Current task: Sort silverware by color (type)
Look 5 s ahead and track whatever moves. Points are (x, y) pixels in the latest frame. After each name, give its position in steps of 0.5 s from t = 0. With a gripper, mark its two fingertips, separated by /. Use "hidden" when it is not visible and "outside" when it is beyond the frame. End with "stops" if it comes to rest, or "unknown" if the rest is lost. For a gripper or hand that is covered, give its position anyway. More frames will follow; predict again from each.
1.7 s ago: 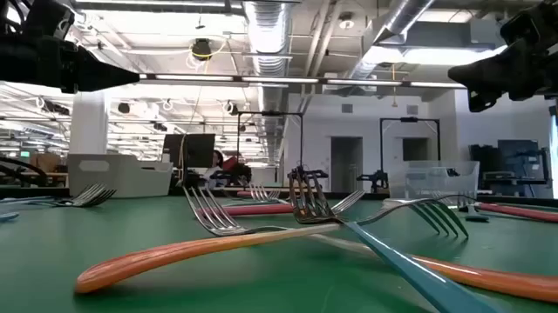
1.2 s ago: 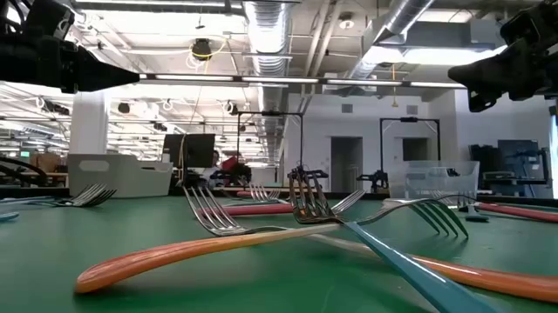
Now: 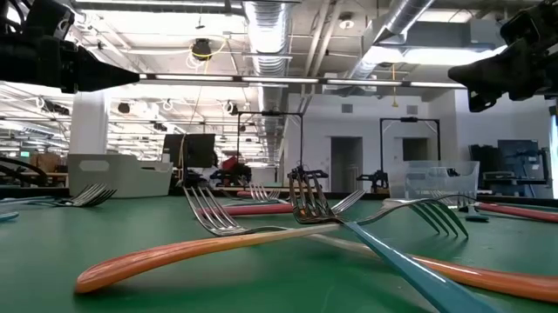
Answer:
blue-handled fork: (485, 210) (485, 210) (485, 210) (485, 210) (485, 210) (485, 210) (485, 210) (483, 207) (445, 154) (423, 128) (427, 162)
robot's left gripper: (138, 78)/(138, 78) (138, 78)/(138, 77) (138, 76)/(138, 74) (145, 74)/(146, 73) (151, 90)/(153, 90) (141, 98)/(144, 98) (141, 102)/(143, 103) (144, 105)/(146, 105) (135, 108)/(138, 108) (150, 100)/(152, 100) (150, 105)/(151, 103)
robot's right gripper: (452, 76)/(450, 78) (452, 76)/(450, 78) (433, 86)/(432, 87) (429, 92)/(429, 94) (445, 145)/(446, 150) (502, 170)/(505, 177) (524, 209)/(520, 208) (535, 223)/(532, 221) (468, 174)/(468, 174) (406, 118)/(407, 118) (430, 154)/(433, 154)

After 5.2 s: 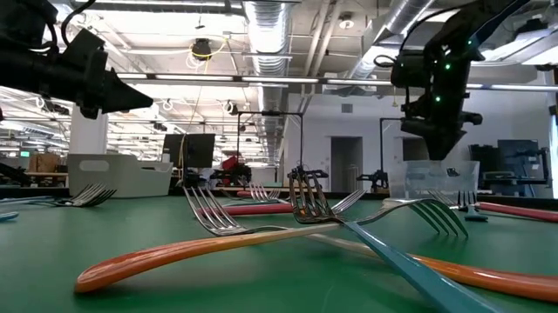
red-handled fork: (482, 208) (482, 208) (482, 208) (482, 208) (482, 208) (474, 202) (431, 173) (388, 144) (311, 108) (247, 83) (219, 81)
robot's left gripper: (150, 105)/(151, 103) (151, 104)/(152, 102) (151, 103)/(152, 101) (153, 101)/(154, 99) (156, 112)/(155, 109) (156, 119)/(156, 117) (157, 119)/(157, 117) (162, 106)/(162, 100) (185, 83)/(182, 70) (238, 72)/(238, 61) (238, 60)/(238, 59)
robot's right gripper: (430, 164)/(436, 163) (416, 140)/(430, 142) (447, 157)/(464, 160) (333, 155)/(347, 165) (390, 176)/(403, 179) (481, 190)/(497, 186) (490, 221)/(502, 220) (426, 170)/(429, 171) (285, 85)/(287, 87) (235, 78)/(238, 81) (235, 75)/(238, 78)

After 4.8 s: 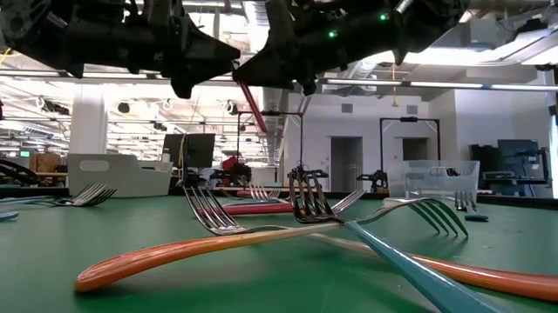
red-handled fork: (242, 80) (185, 82) (129, 84) (109, 136) hidden hidden hidden hidden hidden hidden hidden
robot's left gripper: (238, 64)/(238, 56) (223, 75)/(224, 74) (134, 88)/(135, 88) (116, 128)/(121, 129) (112, 136)/(125, 140) (177, 119)/(184, 115) (188, 112)/(186, 105) (185, 111)/(179, 103) (181, 123)/(180, 116) (184, 84)/(182, 73) (180, 90)/(180, 80)
robot's right gripper: (235, 76)/(238, 78) (238, 86)/(247, 93) (246, 108)/(258, 116) (246, 110)/(257, 117) (252, 123)/(263, 131) (301, 112)/(314, 120) (347, 121)/(354, 138) (330, 132)/(335, 150) (355, 60)/(359, 72) (371, 54)/(374, 65) (394, 114)/(400, 127)

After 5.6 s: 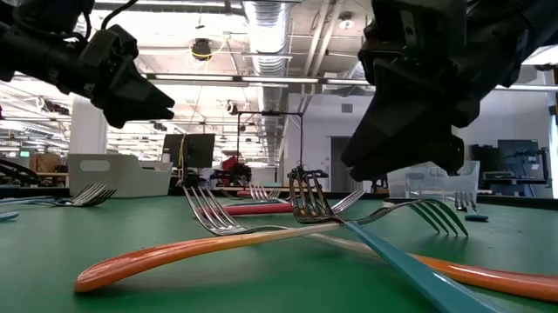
red-handled fork: (279, 208) (279, 208) (279, 208) (279, 208) (279, 208) (279, 208) (279, 208) (279, 208) (282, 208) (289, 209) (297, 208)
robot's left gripper: (173, 114)/(173, 104) (174, 112)/(171, 101) (186, 33)/(188, 29) (180, 60)/(184, 58) (169, 87)/(169, 80) (156, 90)/(152, 80) (145, 93)/(138, 81) (139, 108)/(133, 100) (138, 114)/(132, 106) (150, 87)/(149, 83) (157, 58)/(161, 55)
robot's right gripper: (345, 162)/(355, 178) (334, 154)/(348, 178) (356, 58)/(365, 75) (350, 109)/(358, 119) (320, 134)/(329, 146) (292, 157)/(304, 172) (281, 165)/(292, 179) (272, 144)/(277, 152) (272, 206)/(274, 204) (302, 223)/(300, 219) (301, 221)/(299, 220)

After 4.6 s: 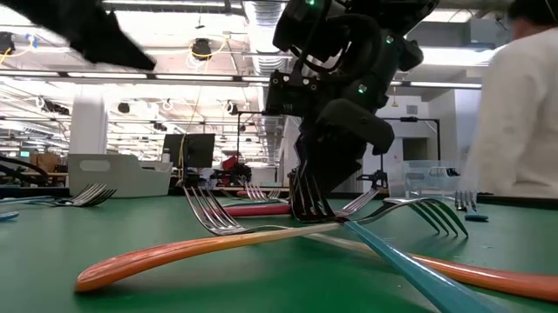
red-handled fork: (290, 209) (298, 208) (289, 184) (276, 151) (267, 137) (262, 131) (204, 123) (133, 114) (119, 156) (112, 178) (112, 178)
robot's left gripper: (155, 65)/(157, 61) (157, 68)/(161, 65) (174, 97)/(172, 88) (218, 95)/(209, 93) (240, 140)/(230, 152) (237, 143)/(236, 143) (201, 123)/(201, 124) (131, 126)/(132, 127) (115, 137)/(126, 140) (142, 123)/(152, 119) (161, 102)/(158, 88)
robot's right gripper: (303, 223)/(300, 219) (299, 220)/(298, 219) (275, 180)/(276, 180) (261, 144)/(263, 146) (251, 132)/(253, 136) (248, 127)/(251, 131) (267, 97)/(276, 104) (280, 94)/(288, 99) (286, 103)/(294, 108) (286, 100)/(295, 106) (273, 77)/(279, 86)

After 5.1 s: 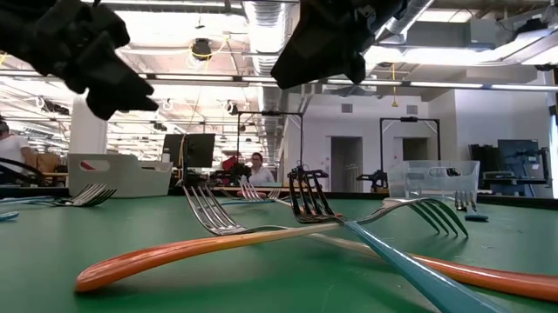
orange-handled fork: (289, 205) (289, 205) (289, 205) (296, 203) (359, 139) (542, 104) hidden hidden hidden hidden hidden
blue-handled fork: (274, 202) (274, 202) (274, 202) (275, 202) (289, 204) stops
robot's left gripper: (156, 108)/(151, 94) (150, 150)/(151, 145) (155, 149)/(158, 147) (153, 152)/(155, 151) (149, 136)/(154, 132) (150, 118)/(156, 112) (153, 113)/(159, 106) (159, 103)/(165, 94) (160, 104)/(164, 92) (161, 125)/(163, 117) (171, 126)/(174, 119)
robot's right gripper: (272, 76)/(279, 87) (305, 116)/(314, 120) (281, 189)/(300, 191) (288, 210)/(298, 210) (347, 147)/(348, 148) outside outside outside (476, 114)/(492, 113) (469, 170)/(488, 173) (458, 199)/(475, 200)

